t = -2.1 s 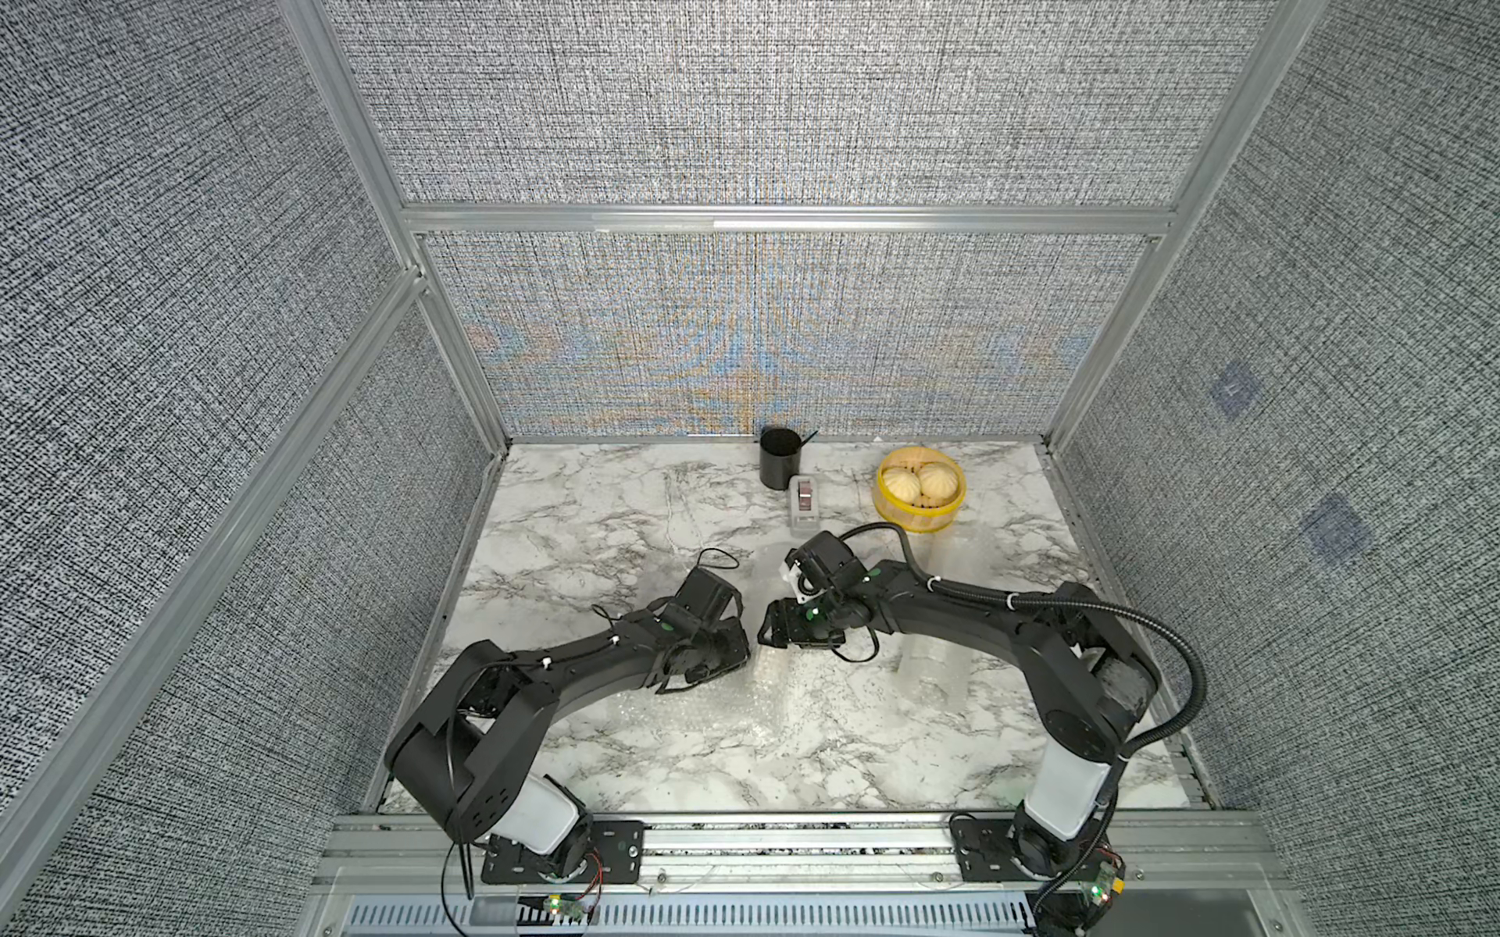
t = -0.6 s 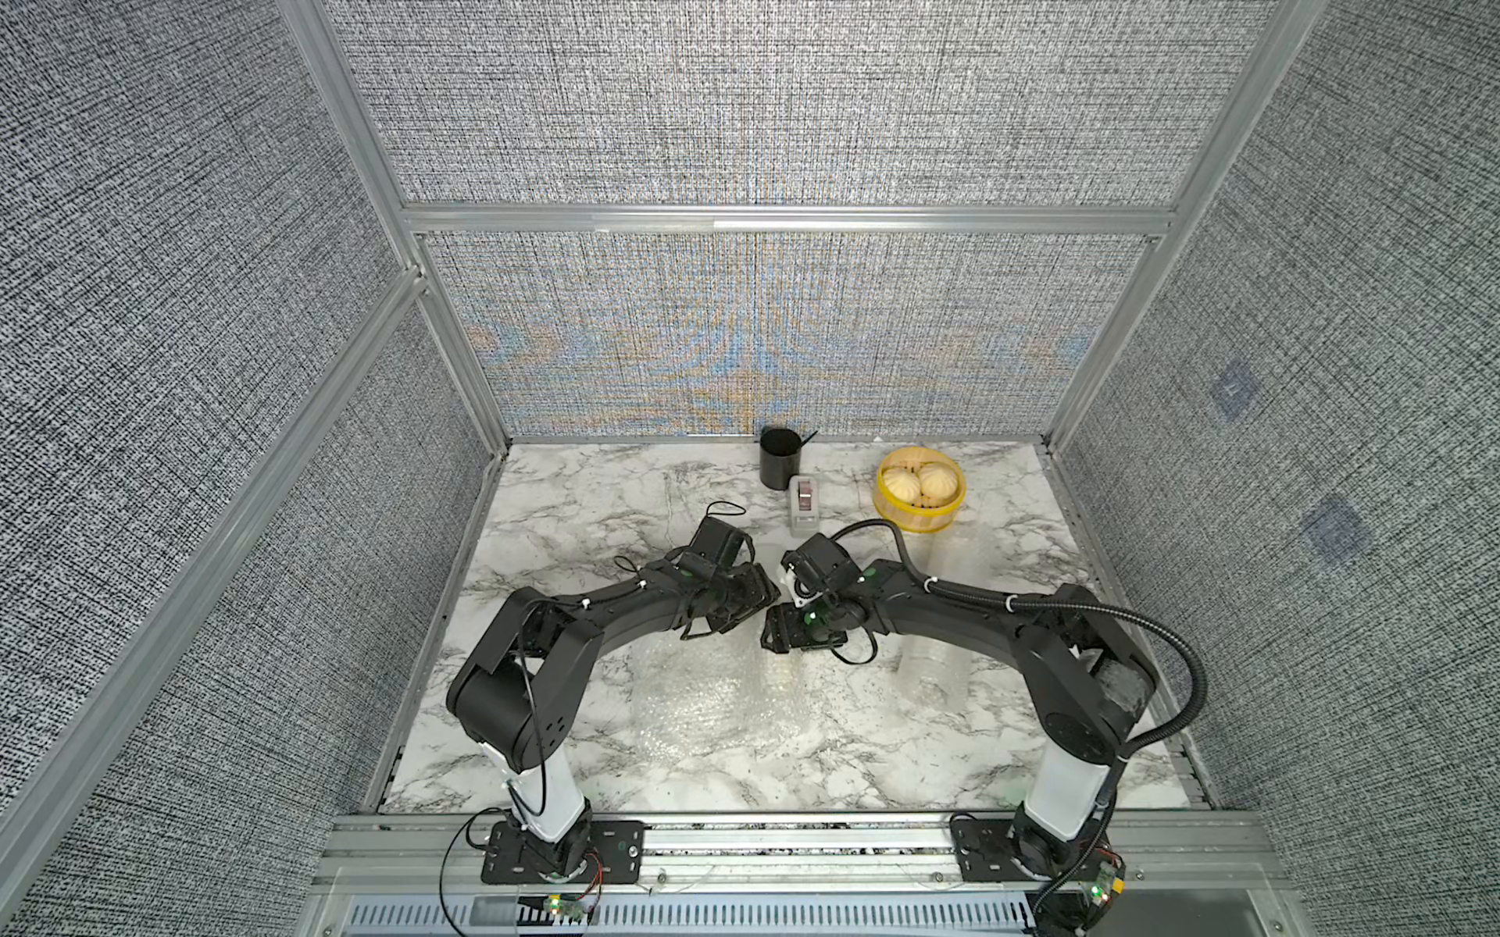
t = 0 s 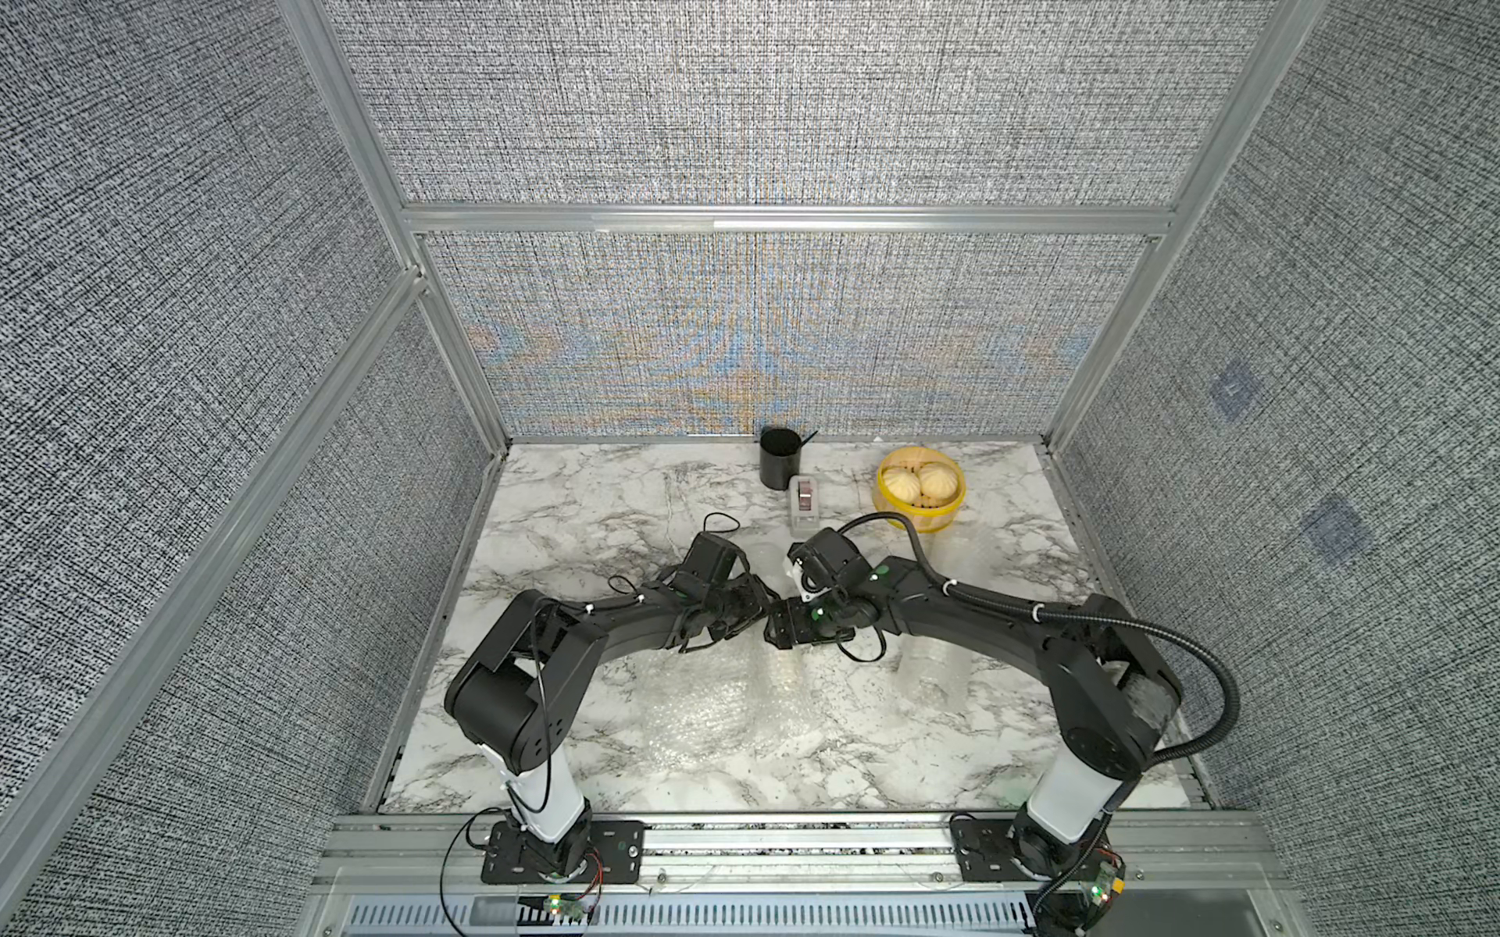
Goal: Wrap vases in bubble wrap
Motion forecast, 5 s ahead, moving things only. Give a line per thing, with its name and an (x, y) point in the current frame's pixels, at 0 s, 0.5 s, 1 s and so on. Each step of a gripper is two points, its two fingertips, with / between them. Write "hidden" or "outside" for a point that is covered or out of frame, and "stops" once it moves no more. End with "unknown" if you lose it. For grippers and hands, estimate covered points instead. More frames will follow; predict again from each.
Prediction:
white vase: (783, 651) (782, 650) (780, 649) (778, 649) (770, 641) (759, 639) (746, 642) (740, 645) (741, 647) (732, 650) (717, 652)
robot's left gripper: (754, 618)/(777, 604) (754, 618)/(775, 604) (733, 624)/(766, 603) (747, 626)/(776, 605) (746, 638)/(765, 623) (731, 647)/(748, 632) (705, 677)/(724, 661) (692, 659)/(714, 641) (715, 651)/(737, 636) (700, 659)/(722, 644) (675, 675)/(698, 660)
robot's right gripper: (766, 637)/(806, 633) (768, 686)/(812, 680) (771, 688)/(805, 681) (772, 686)/(806, 679) (768, 684)/(810, 674) (754, 679)/(801, 664) (762, 669)/(800, 659) (748, 682)/(781, 670) (747, 678)/(779, 667) (749, 664)/(784, 653) (730, 672)/(759, 662)

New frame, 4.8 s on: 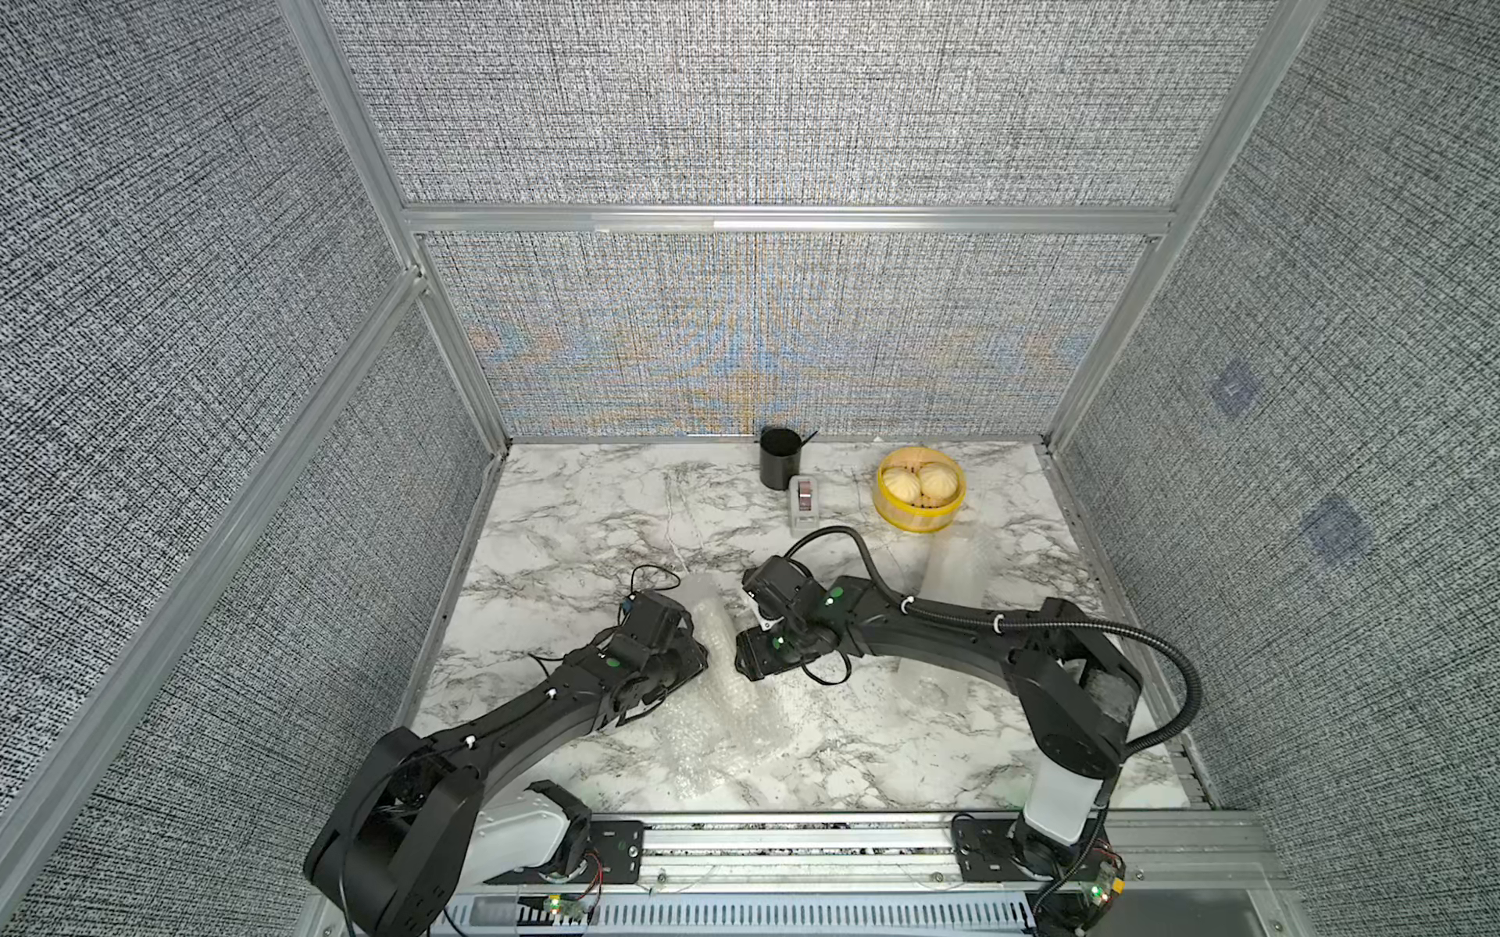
robot's left gripper: (683, 670)/(705, 655) (670, 668)/(695, 651) (634, 699)/(658, 682) (658, 679)/(661, 677) (703, 640)/(704, 638) (737, 632)/(739, 631) stops
robot's right gripper: (739, 665)/(770, 655) (715, 678)/(743, 668) (715, 678)/(742, 668) (715, 679)/(741, 668) (727, 672)/(752, 665) (736, 667)/(760, 661) (757, 666)/(785, 659) (740, 599)/(761, 598) (726, 590)/(739, 588) (740, 591)/(744, 590) (719, 591)/(734, 588)

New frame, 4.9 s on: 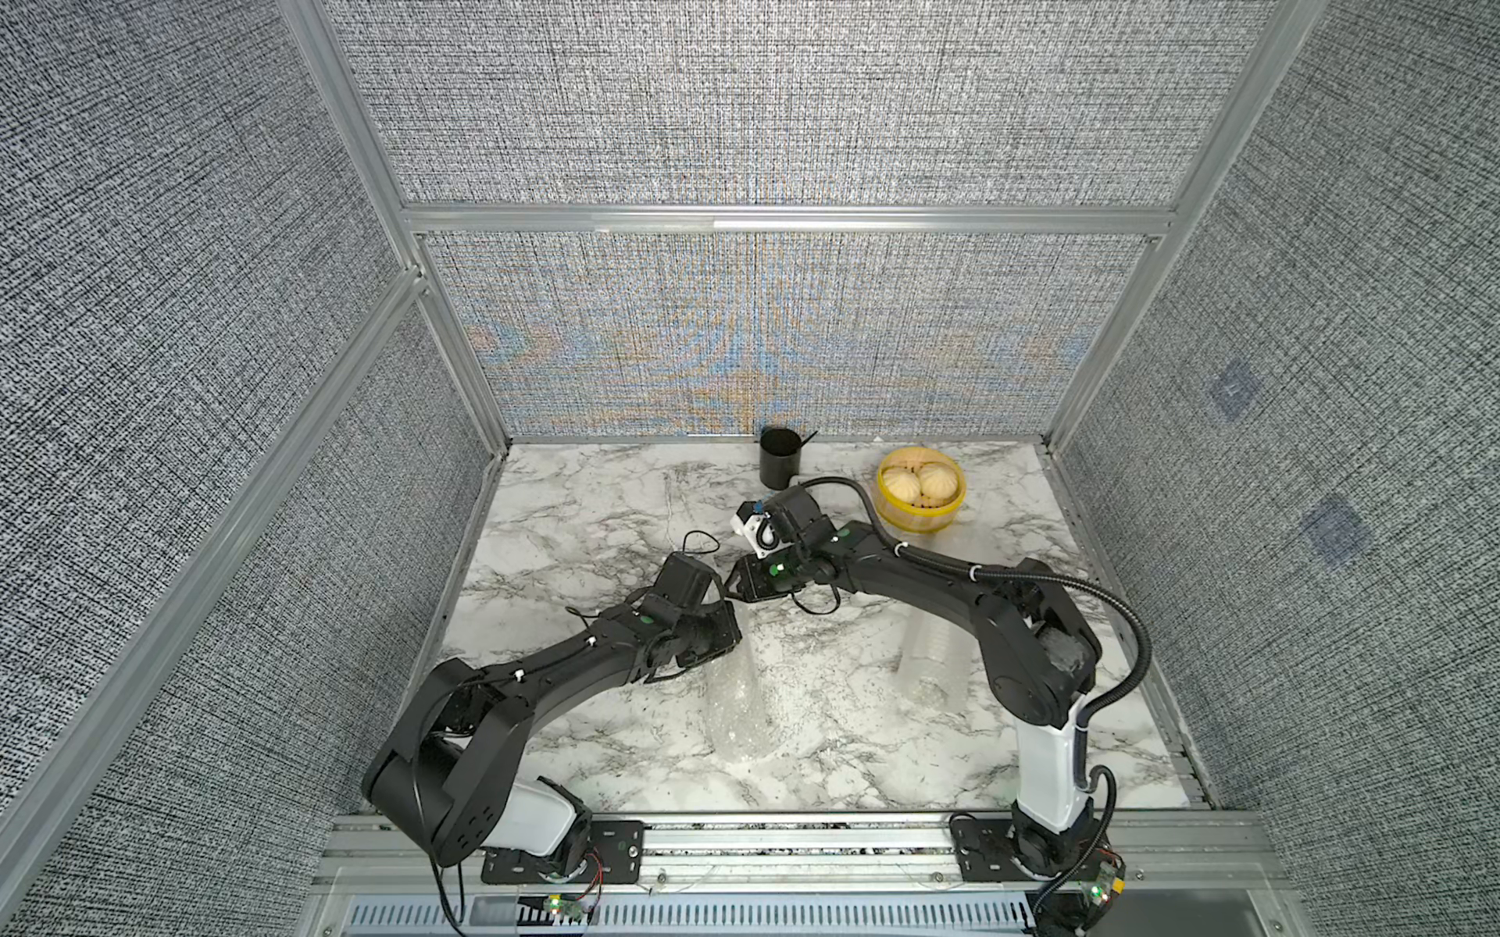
robot's left gripper: (737, 637)/(738, 637) (734, 639)/(736, 638) (720, 639)/(742, 630) (698, 667)/(733, 646) (700, 669)/(734, 646) (700, 687)/(733, 663) (719, 705)/(756, 686) (718, 710)/(751, 697) (718, 709)/(751, 700) (690, 714)/(731, 705) (678, 687)/(722, 679)

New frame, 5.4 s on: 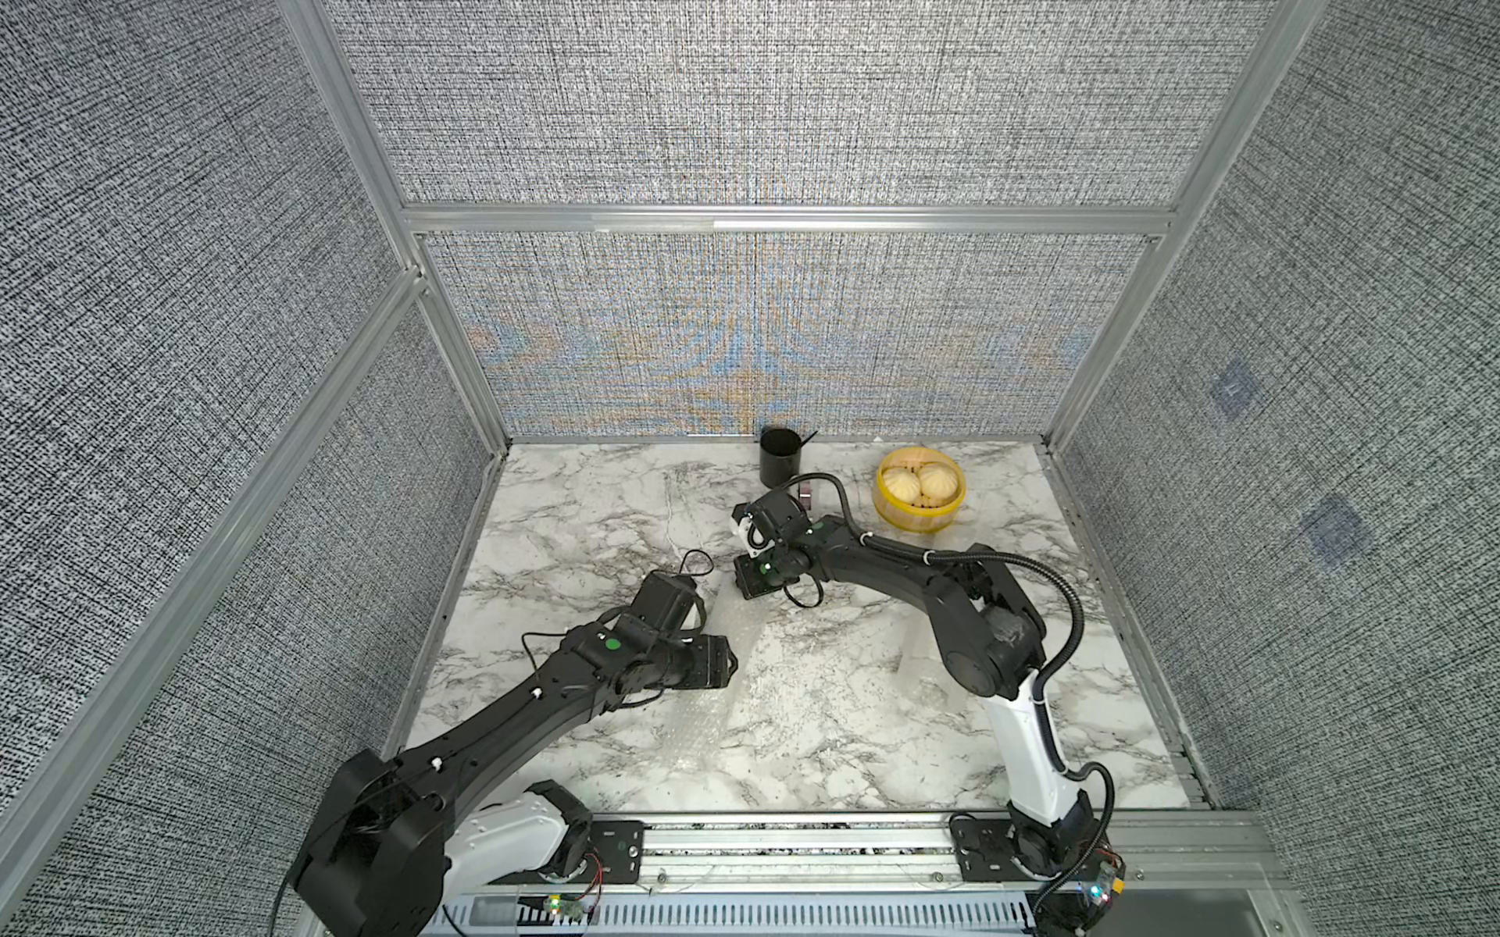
robot's right gripper: (736, 585)/(740, 584) (737, 585)/(741, 584) (736, 583)/(740, 582) (739, 572)/(747, 570) (774, 522)/(789, 522) (799, 501)/(817, 506) (805, 499)/(821, 506) (802, 502)/(815, 508) stops

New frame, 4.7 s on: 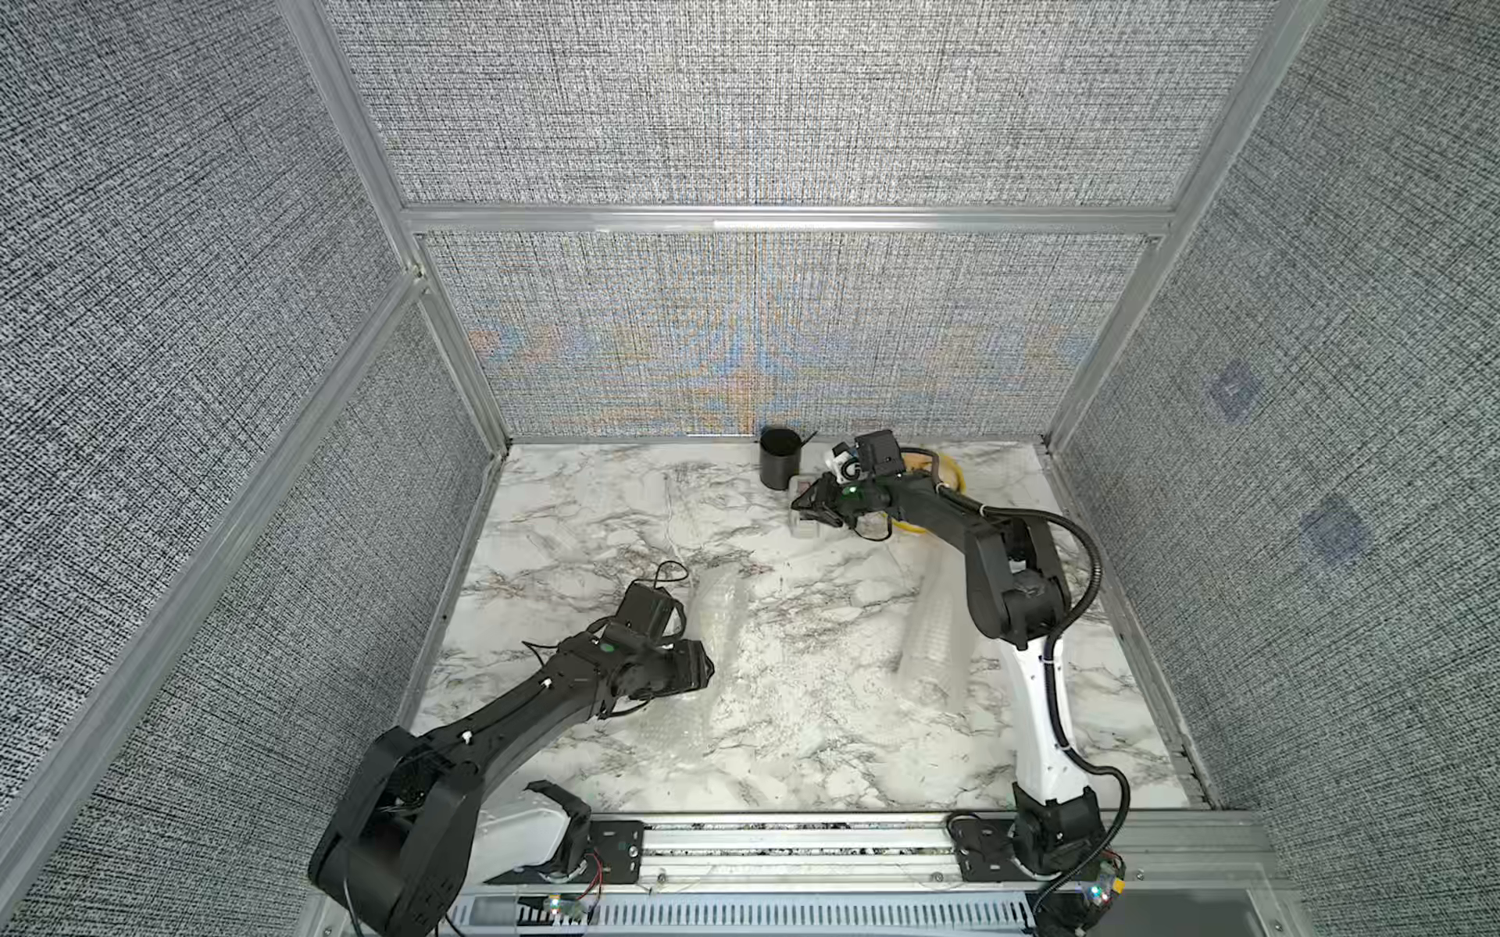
piece of clear tape: (804, 515) (804, 515) (804, 515) (802, 519) (802, 529) (802, 534) (802, 536) (801, 548) (797, 548) (771, 578) (729, 628)
robot's right gripper: (792, 507)/(800, 513) (795, 509)/(804, 514) (799, 512)/(801, 512) (802, 507)/(803, 507) (800, 534)/(801, 535) (803, 540)/(803, 541) (801, 535)/(802, 535) (804, 554)/(805, 554) (820, 558)/(820, 558) (774, 574)/(775, 574) (731, 630)/(732, 630)

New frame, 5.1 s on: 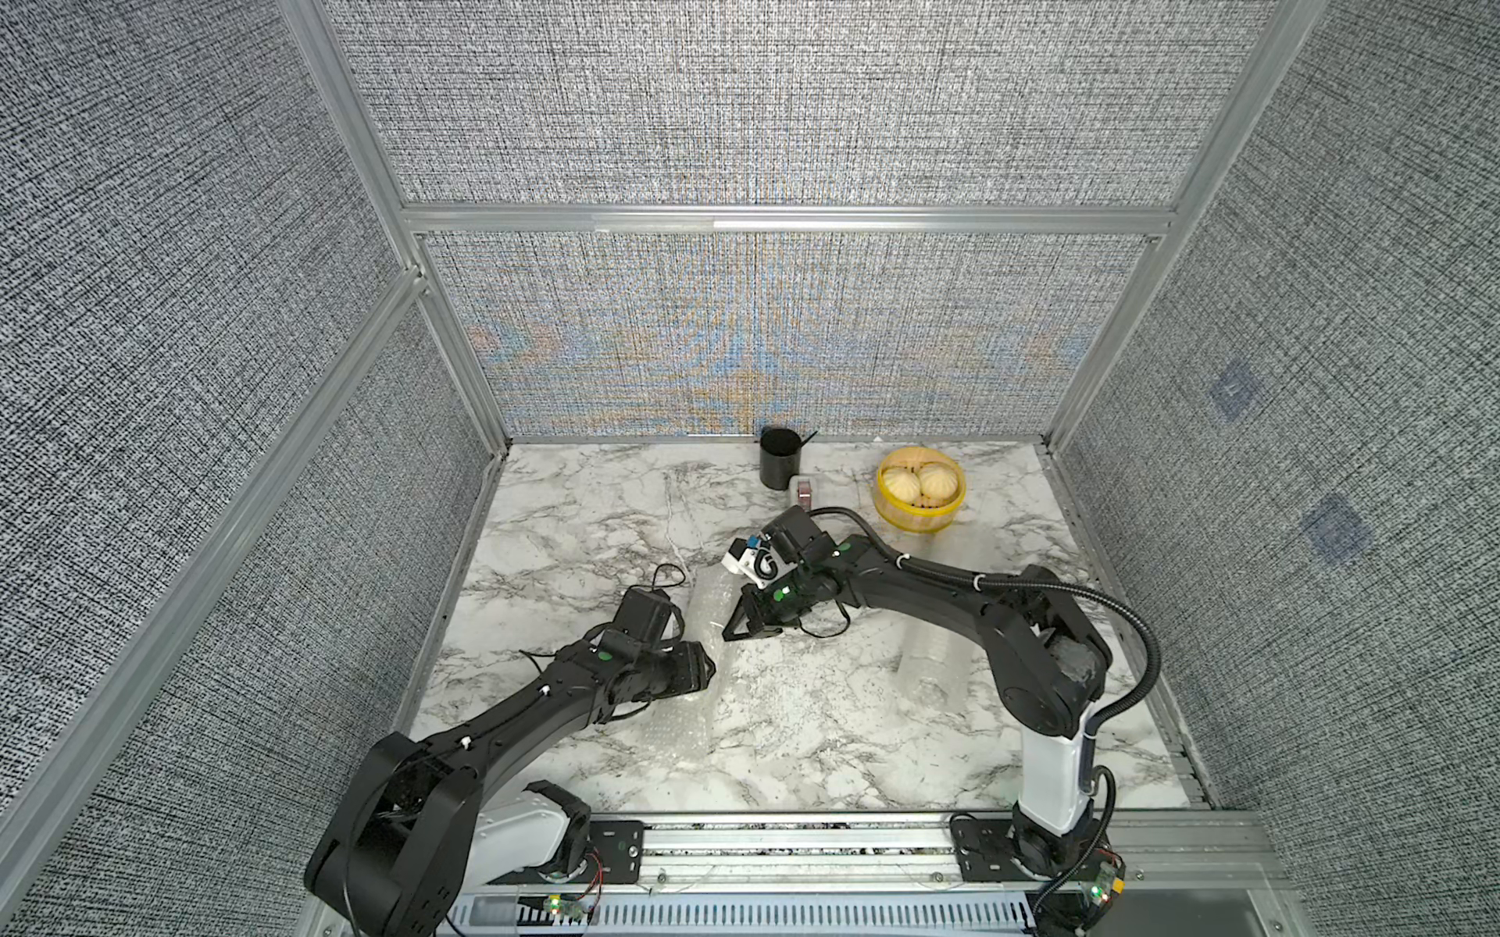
robot's right gripper: (726, 635)/(727, 635) (729, 658)/(730, 658) (722, 660)/(723, 660) (718, 662)/(719, 662) (716, 664)/(716, 664) (717, 665)/(718, 665) (717, 665)/(717, 665) (718, 666)/(718, 665) (719, 663)/(724, 662) (731, 669)/(742, 666) (732, 658)/(735, 657)

